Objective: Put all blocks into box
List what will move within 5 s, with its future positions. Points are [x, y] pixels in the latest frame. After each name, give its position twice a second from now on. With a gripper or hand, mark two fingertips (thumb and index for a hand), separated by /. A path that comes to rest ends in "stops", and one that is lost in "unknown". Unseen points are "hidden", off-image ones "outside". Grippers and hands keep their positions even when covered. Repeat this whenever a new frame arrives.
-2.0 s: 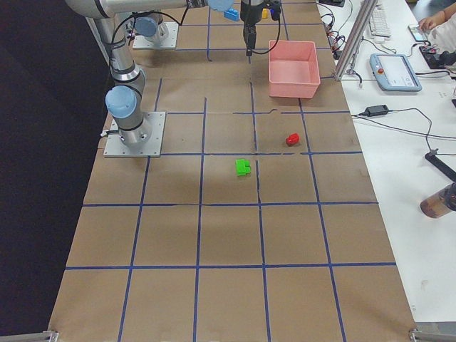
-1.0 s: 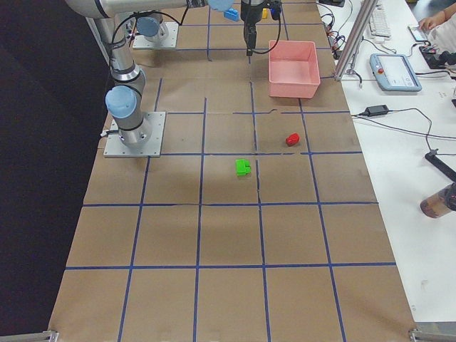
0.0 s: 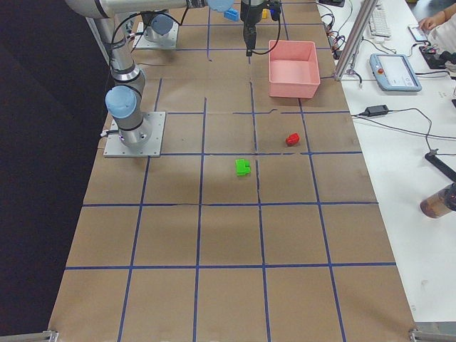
blue block: [231, 14] [231, 14] [231, 14] [231, 14] [231, 14] [231, 14] hidden hidden hidden [292, 37] [290, 61]
robot's left gripper: outside outside outside/[229, 1] [236, 2]/[230, 7] [238, 10]/[231, 15] [234, 15]/[231, 17] [240, 12]/[237, 14] [268, 6]/[263, 8] [289, 15]/[284, 17] [297, 38]/[291, 41] [294, 60]/[289, 63]
robot's right gripper: [247, 43]/[249, 57] [247, 43]/[249, 57] [247, 43]/[249, 57] [247, 43]/[249, 57] [247, 43]/[249, 57] [247, 43]/[249, 57] [249, 47]/[252, 61] [257, 69]/[260, 85] [260, 101]/[262, 120] [259, 131]/[261, 151] [252, 147]/[253, 165]

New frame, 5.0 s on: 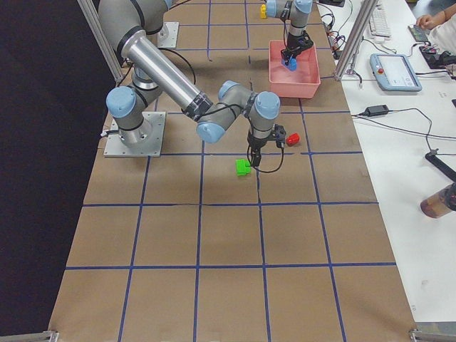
green block: [243, 167] [243, 167] [243, 167] [243, 167] [247, 165] [260, 155] [273, 136] [288, 94] [292, 74] [290, 69] hidden
yellow block: [264, 11] [264, 11] [264, 11] [264, 11] [264, 11] [264, 11] [264, 11] hidden hidden [269, 2] hidden
robot's left gripper: [294, 61]/[288, 64] [297, 52]/[284, 58] [289, 19]/[278, 25] [278, 1]/[267, 5] outside [271, 1]/[258, 2] [270, 7]/[258, 9] [269, 14]/[257, 15] [267, 14]/[262, 15] [271, 7]/[266, 8] [277, 5]/[272, 7]
robot's right gripper: [252, 148]/[252, 166] [249, 154]/[250, 171] [247, 156]/[249, 173] [244, 159]/[245, 176] [242, 162]/[244, 176] [250, 162]/[252, 174] [277, 130]/[280, 143] [292, 88]/[296, 99] [295, 62]/[297, 72] [290, 66]/[292, 75] [291, 63]/[293, 75]

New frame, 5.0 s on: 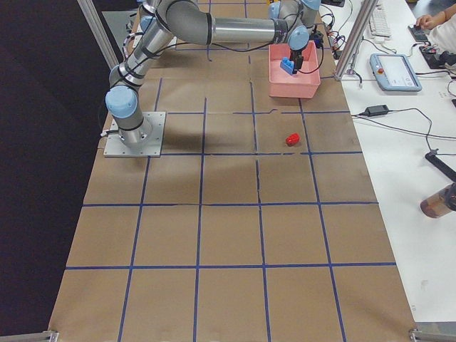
yellow block: hidden hidden [289, 55] [286, 61] [283, 70] [280, 77] stops
human hand: [422, 28]/[416, 25] [422, 28]/[416, 25] [422, 28]/[416, 25] [422, 28]/[416, 25] [422, 28]/[416, 25] [422, 28]/[416, 25] [422, 27]/[416, 24] [422, 26]/[417, 24] [421, 24]/[414, 23] [417, 21]/[410, 22] [414, 18]/[407, 21]
robot's left gripper: [277, 5]/[273, 7] [282, 16]/[280, 19] [295, 42]/[293, 45] [296, 62]/[294, 66] [298, 60]/[292, 67] stops
robot's right gripper: [291, 63]/[294, 74] [303, 75]/[306, 88] [306, 105]/[312, 120] [295, 127]/[304, 142] [286, 133]/[295, 148] stops

